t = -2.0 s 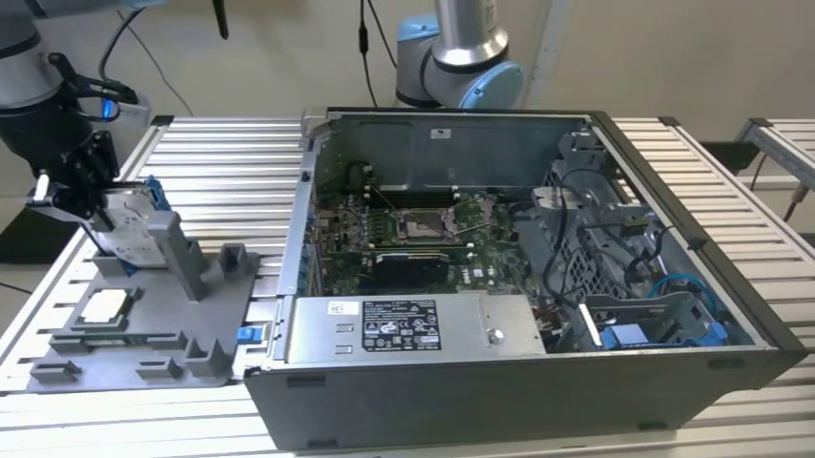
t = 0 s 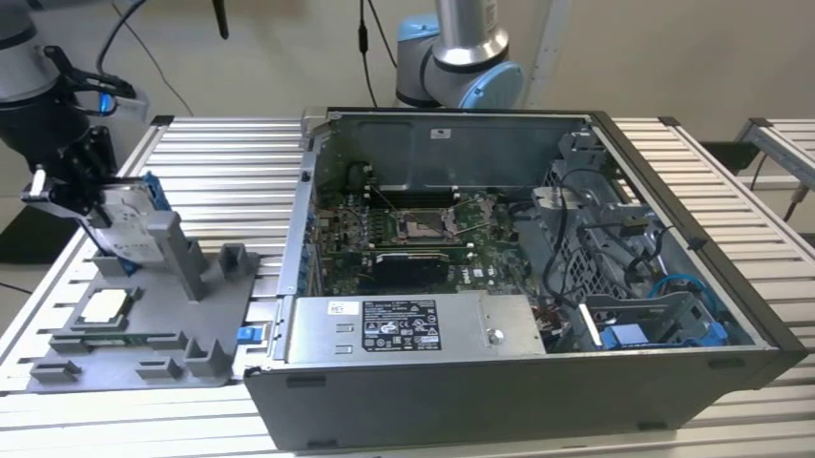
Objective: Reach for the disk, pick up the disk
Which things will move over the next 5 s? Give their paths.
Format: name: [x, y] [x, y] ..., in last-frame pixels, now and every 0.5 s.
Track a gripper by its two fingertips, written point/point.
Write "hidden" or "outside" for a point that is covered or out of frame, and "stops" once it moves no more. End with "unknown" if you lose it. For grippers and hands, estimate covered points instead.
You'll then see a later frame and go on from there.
hard disk in blue caddy: [131, 225] [129, 222] [128, 218] [125, 214] [123, 209] [120, 204] [117, 198] [114, 192] [110, 186] [106, 179] [103, 172]
gripper: [110, 219]/[110, 219] [108, 216]/[108, 216] [106, 212]/[106, 212] [103, 208]/[103, 208] [100, 204]/[100, 204] [97, 199]/[97, 199] [93, 192]/[93, 192] [89, 185]/[89, 185] [84, 177]/[84, 177] [79, 170]/[79, 170] [75, 163]/[75, 163]

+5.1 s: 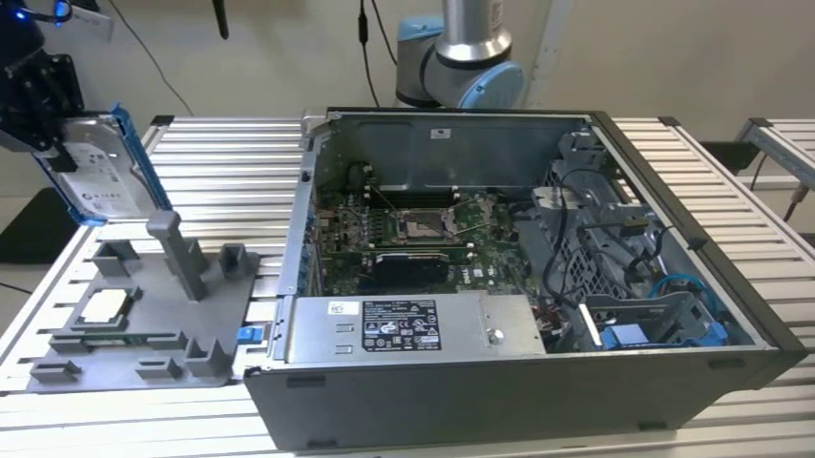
hard disk in blue caddy: [102, 170] [97, 161] [92, 152] [87, 141] [82, 131] [77, 121] [73, 113] [68, 104] [64, 96] [60, 87] [56, 79]
gripper: [74, 162]/[74, 162] [70, 155]/[70, 155] [63, 143]/[63, 143] [57, 133]/[57, 133] [50, 122]/[50, 122] [44, 113]/[44, 113] [38, 103]/[38, 103] [33, 94]/[33, 94] [28, 87]/[28, 87] [22, 77]/[22, 77] [17, 69]/[17, 69]

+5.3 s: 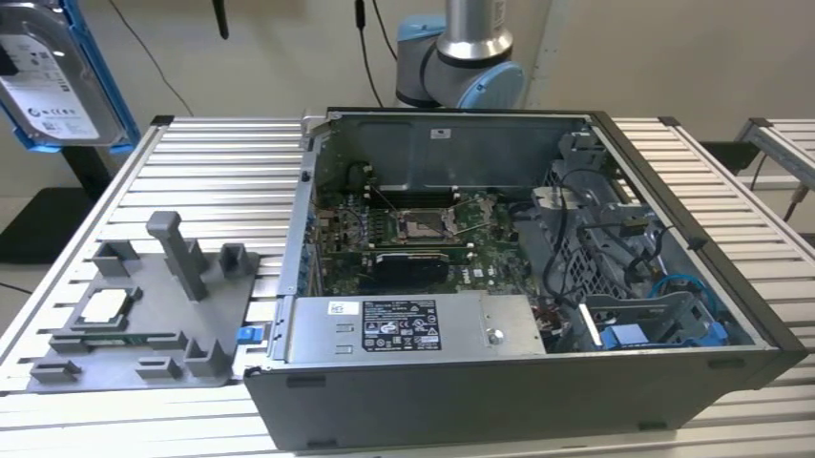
hard disk in blue caddy: [53, 74] [51, 71] [48, 66] [44, 60] [41, 53] [38, 50] [36, 47] [36, 47] [39, 47] [55, 47] [65, 47]
gripper: [15, 65]/[15, 65] [13, 62]/[13, 62] [10, 58]/[10, 58] [5, 49]/[5, 49] outside outside outside outside [0, 32]/[0, 32] [12, 32]/[12, 32] [26, 32]/[26, 32]

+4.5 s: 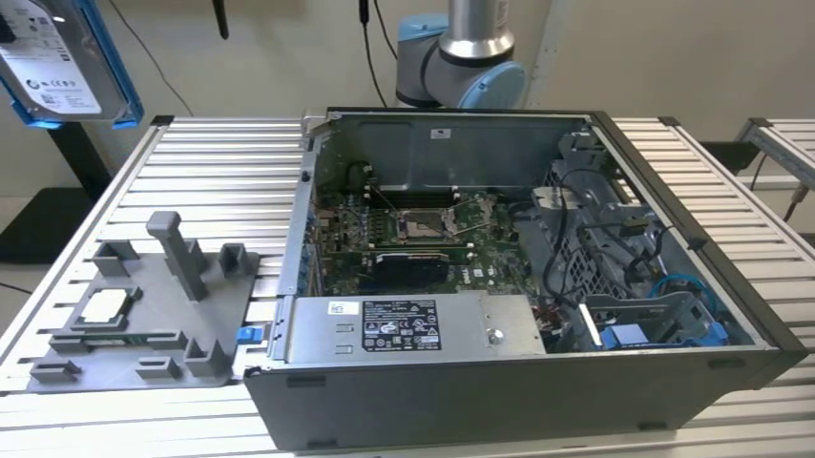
hard disk in blue caddy: [55, 47] [65, 47] [80, 48] [97, 48] [116, 48] [131, 48] [150, 49] [167, 49] [185, 50] [202, 50] [218, 50]
gripper: [12, 32]/[12, 32] [26, 32]/[26, 32] [41, 32]/[41, 32] [57, 32]/[57, 32] [76, 33]/[76, 33] [98, 33]/[98, 33] [117, 33]/[117, 33] [136, 33]/[136, 33] [154, 33]/[154, 33] [173, 33]/[173, 33] [191, 34]/[191, 34]

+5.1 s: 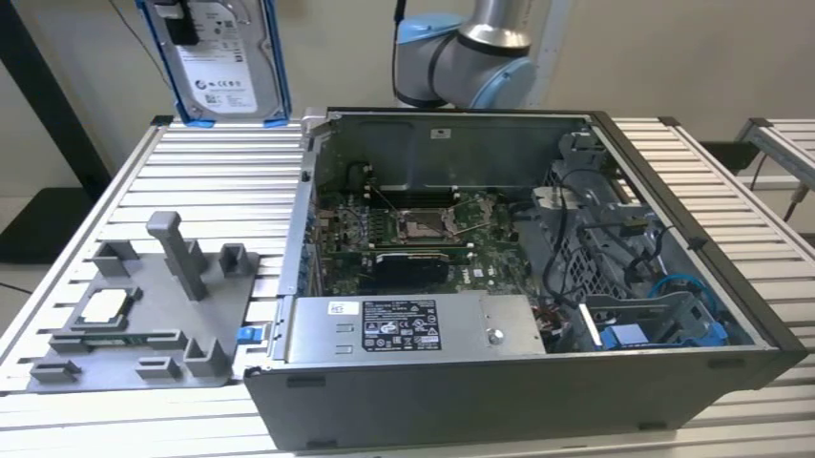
hard disk in blue caddy: [222, 50] [237, 50] [254, 50] [271, 50] [286, 50] [297, 50] [303, 50] [309, 50] [316, 50] [325, 50] [343, 50]
gripper: [194, 34]/[194, 34] [211, 34]/[211, 34] [229, 34]/[229, 34] [248, 34]/[248, 34] [266, 34]/[266, 34] [277, 34]/[277, 34] [283, 34]/[283, 34] [289, 34]/[289, 34] [302, 35]/[302, 35] [311, 35]/[311, 35] [329, 35]/[329, 35]

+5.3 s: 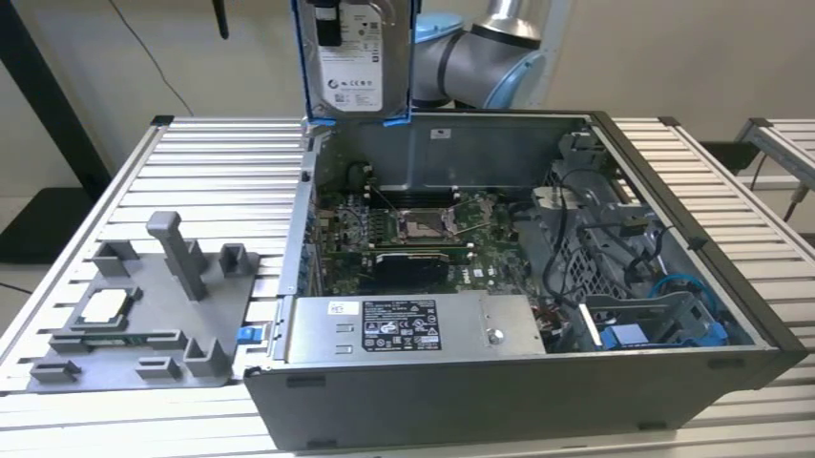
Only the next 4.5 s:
hard disk in blue caddy: [355, 50] [378, 50] [399, 51] [416, 51] [432, 51] [446, 51] [459, 51] [472, 51] [485, 51] [494, 51]
gripper: [343, 35]/[343, 35] [364, 35]/[364, 35] [382, 36]/[382, 36] [399, 36]/[399, 36] [416, 36]/[416, 36] [430, 36]/[430, 36] [444, 36]/[444, 36] [457, 37]/[457, 37] [470, 37]/[470, 37] [481, 37]/[481, 37]

